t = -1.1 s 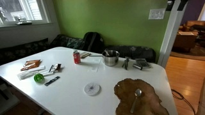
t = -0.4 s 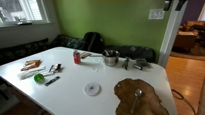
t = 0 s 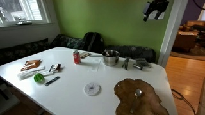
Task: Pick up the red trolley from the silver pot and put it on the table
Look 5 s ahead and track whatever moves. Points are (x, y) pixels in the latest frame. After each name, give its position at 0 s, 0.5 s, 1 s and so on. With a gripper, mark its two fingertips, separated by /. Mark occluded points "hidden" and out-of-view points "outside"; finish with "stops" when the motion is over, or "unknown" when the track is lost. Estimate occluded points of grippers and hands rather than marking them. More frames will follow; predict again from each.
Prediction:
red toy trolley: (109, 55) (109, 55) (109, 55) (109, 55) (109, 55) (109, 55) (109, 55) (109, 55) (108, 53) (107, 51) (96, 45)
gripper: (155, 19)/(145, 21) (143, 36)/(135, 40) (137, 34)/(129, 38) (117, 44)/(112, 47) (113, 49)/(111, 53) (111, 51)/(110, 55) (109, 51)/(108, 56) (109, 54)/(108, 57) (109, 56)/(109, 58) (108, 50)/(108, 50) (97, 42)/(97, 42)

